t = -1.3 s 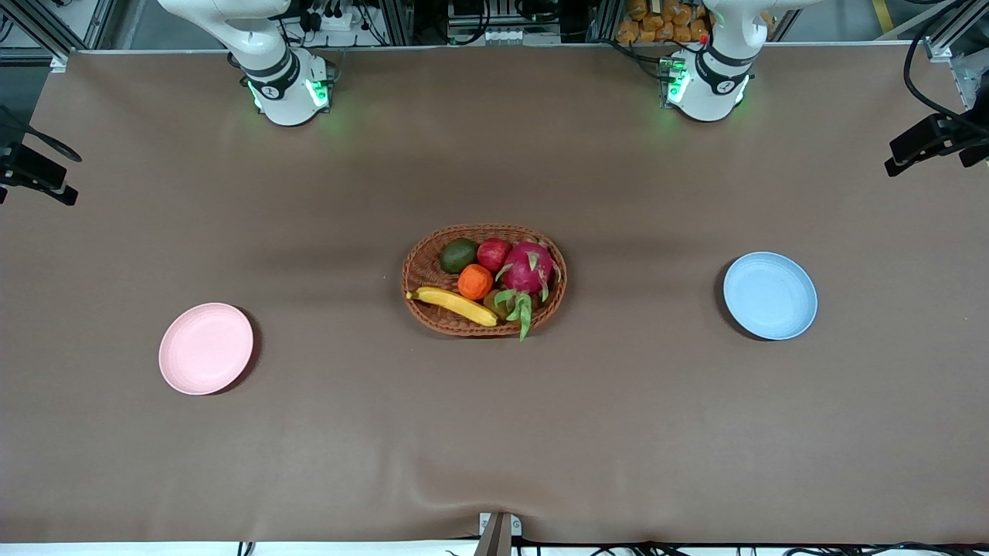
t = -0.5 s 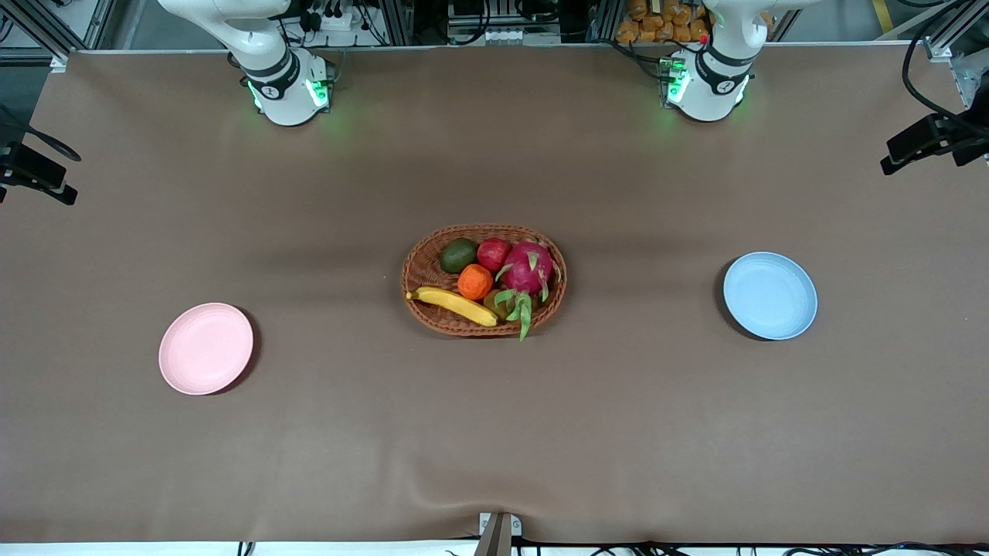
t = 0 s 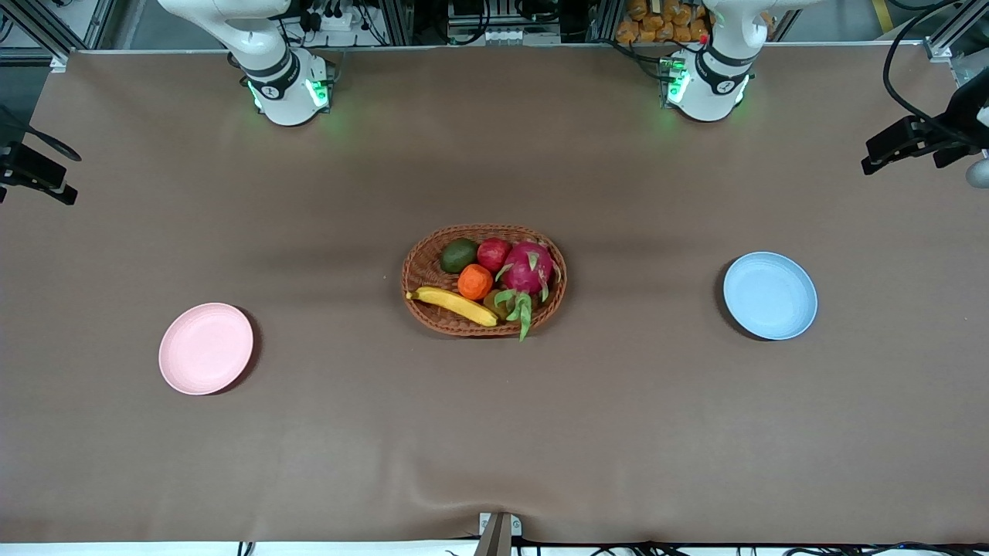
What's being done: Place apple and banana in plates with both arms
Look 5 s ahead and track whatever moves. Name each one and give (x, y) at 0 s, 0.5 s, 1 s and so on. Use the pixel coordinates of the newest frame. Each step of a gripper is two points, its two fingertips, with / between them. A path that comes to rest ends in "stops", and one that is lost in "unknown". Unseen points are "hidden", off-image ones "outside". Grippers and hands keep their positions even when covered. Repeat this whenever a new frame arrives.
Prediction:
robot's left gripper: (866, 170)/(932, 162) (858, 171)/(922, 164) (842, 174)/(905, 167) (832, 176)/(895, 167) (785, 198)/(848, 193) (696, 223)/(753, 226) (622, 242)/(674, 237) (563, 253)/(608, 237) (531, 250)/(573, 232) (508, 243)/(547, 220) (490, 246)/(525, 220)

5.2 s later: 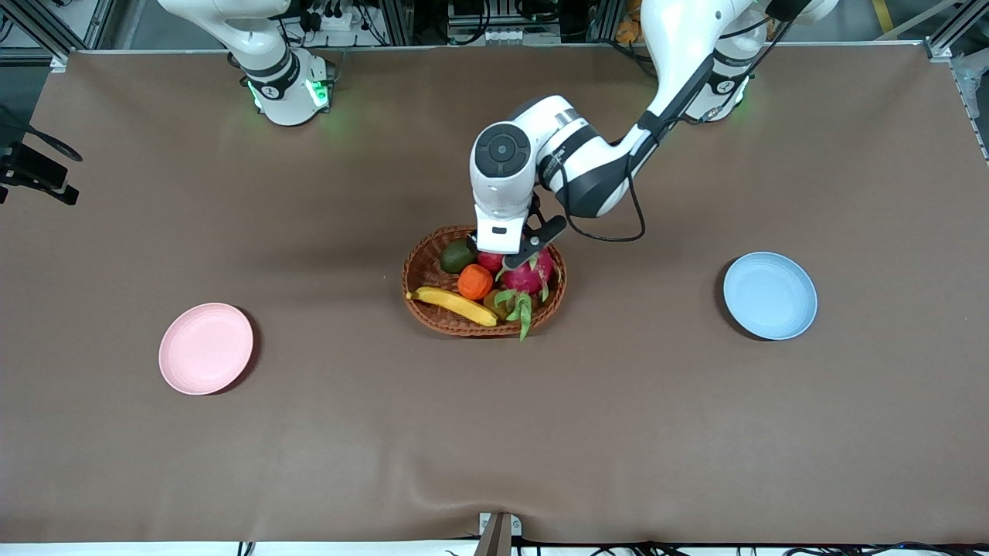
red apple: (493, 253) hidden hidden hidden hidden hidden hidden (504, 239) (613, 265) (734, 297) (764, 309)
robot's left gripper: (486, 247)/(521, 219) (478, 247)/(510, 219) (483, 255)/(513, 228) (481, 261)/(511, 234) (480, 261)/(509, 234) (484, 263)/(506, 243) (481, 262)/(503, 243) (482, 245)/(506, 223) (589, 265)/(617, 238) (735, 313)/(761, 284) (804, 341)/(830, 315)
robot's right gripper: (7, 198)/(73, 199) (7, 198)/(73, 199) (5, 197)/(71, 199) (4, 197)/(70, 199) (4, 197)/(70, 199) (5, 197)/(70, 199) (5, 197)/(70, 199) (5, 198)/(71, 199) (6, 198)/(72, 199) (57, 215)/(119, 213) (161, 243)/(218, 241)

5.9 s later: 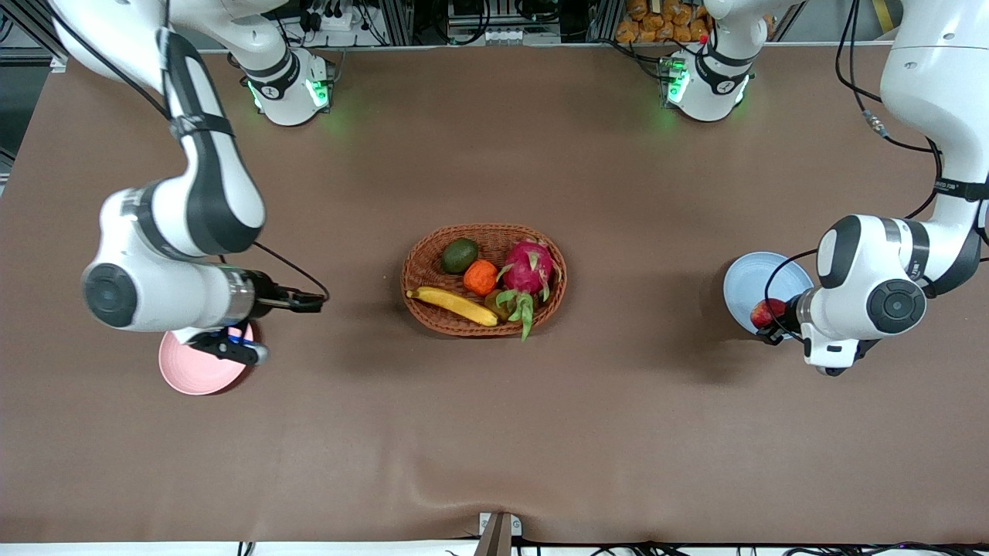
red apple: (768, 315) (768, 306) (768, 299) (769, 296) (770, 294) (771, 297) (762, 307) (771, 318) stops
robot's left gripper: (765, 328)/(788, 307) (769, 320)/(793, 298) (762, 309)/(786, 288) (765, 306)/(788, 285) (768, 307)/(792, 286) (766, 309)/(797, 282) (771, 317)/(803, 288) (785, 319)/(818, 288) (789, 319)/(823, 288) (794, 320)/(829, 288) (795, 315)/(835, 281)
robot's right gripper: (278, 287)/(321, 298) (332, 291)/(372, 306) (374, 287)/(410, 307) (392, 286)/(420, 303) (407, 280)/(429, 292) (413, 284)/(423, 290) (411, 286)/(424, 293) (404, 292)/(416, 300) (407, 291)/(419, 298) stops

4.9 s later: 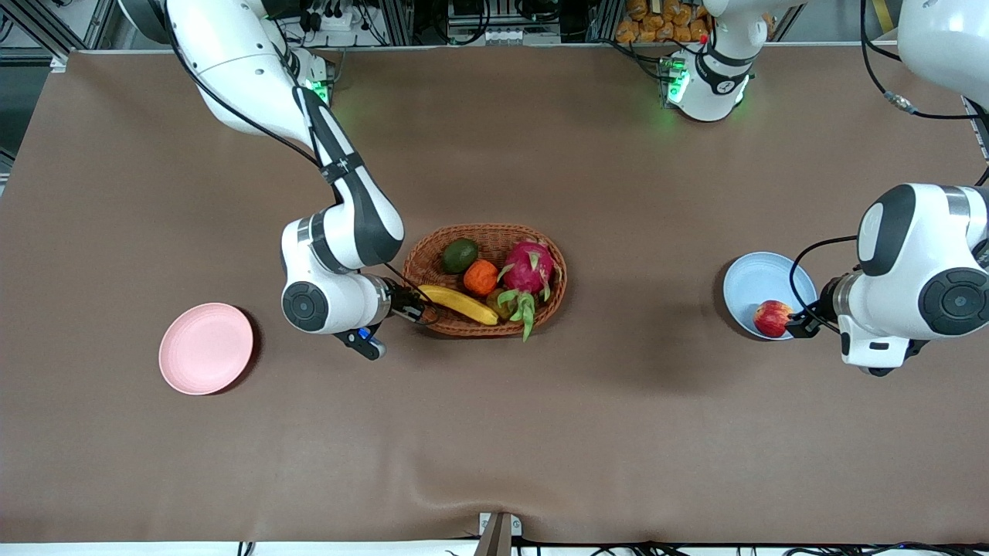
yellow banana: (457, 303) (451, 294) (410, 296) (315, 303) (262, 313) (209, 323) (194, 331) stops
robot's left gripper: (795, 318)/(834, 284) (791, 310)/(833, 276) (805, 303)/(853, 272) (838, 295)/(897, 275) (877, 268)/(932, 251) (904, 244)/(968, 233) (901, 231)/(968, 220) (898, 200)/(966, 187) (887, 193)/(954, 181) (863, 179)/(925, 168) (845, 174)/(908, 162)
robot's right gripper: (410, 290)/(417, 294) (405, 280)/(413, 285) (356, 286)/(364, 291) (254, 298)/(262, 301) (166, 306)/(175, 308) (151, 333)/(159, 332) (132, 348)/(142, 346) (107, 357)/(148, 345) (99, 318)/(154, 305) (59, 235)/(118, 229) (23, 197)/(86, 192)

